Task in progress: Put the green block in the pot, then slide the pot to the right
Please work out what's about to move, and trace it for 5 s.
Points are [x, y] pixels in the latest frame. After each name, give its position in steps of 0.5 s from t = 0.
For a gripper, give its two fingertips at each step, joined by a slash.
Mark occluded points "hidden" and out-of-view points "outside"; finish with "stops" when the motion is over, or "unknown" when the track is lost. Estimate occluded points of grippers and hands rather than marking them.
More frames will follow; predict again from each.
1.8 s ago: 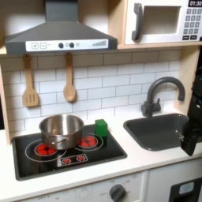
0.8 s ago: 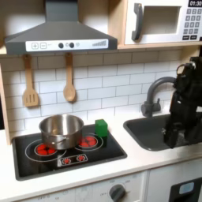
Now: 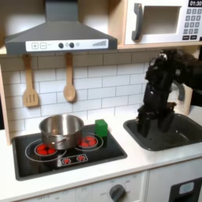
gripper: [143, 136]/[159, 131] [126, 129]/[142, 124] [117, 123]/[132, 119] [105, 124]/[121, 120] [105, 122]/[120, 118] [105, 120]/[120, 116] [101, 117]/[115, 113] [97, 115]/[111, 111] [101, 122]/[115, 119] [102, 124]/[116, 121] [98, 120]/[112, 117]

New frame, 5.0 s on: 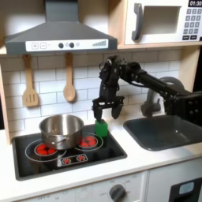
green block: [101, 128] [101, 128] [101, 128] [101, 128] [101, 128] [102, 129] [106, 130] [110, 126] [109, 116] [101, 115] [90, 115]
gripper: [98, 120]/[112, 117] [95, 123]/[109, 120] [95, 128]/[109, 125] [95, 132]/[108, 129] [94, 134]/[108, 131] [99, 136]/[107, 134] [102, 137]/[109, 135] [105, 131]/[112, 129] [104, 123]/[111, 121] [95, 122]/[103, 120] [81, 121]/[90, 119]

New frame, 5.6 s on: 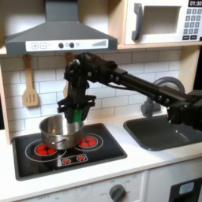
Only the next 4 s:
green block: [76, 114] [71, 115] [66, 115] [64, 128] [65, 131] [66, 131] [71, 131] [81, 131] [92, 132]
steel pot: [62, 132] [62, 132] [62, 132] [62, 132] [63, 132] [64, 132] [69, 132] [78, 132] [88, 132]
gripper: [69, 121]/[78, 119] [64, 121]/[73, 119] [60, 121]/[68, 118] [54, 121]/[69, 117] [58, 124]/[74, 120] [61, 128]/[77, 125] [65, 135]/[81, 131] [76, 133]/[91, 129] [88, 130]/[103, 127]

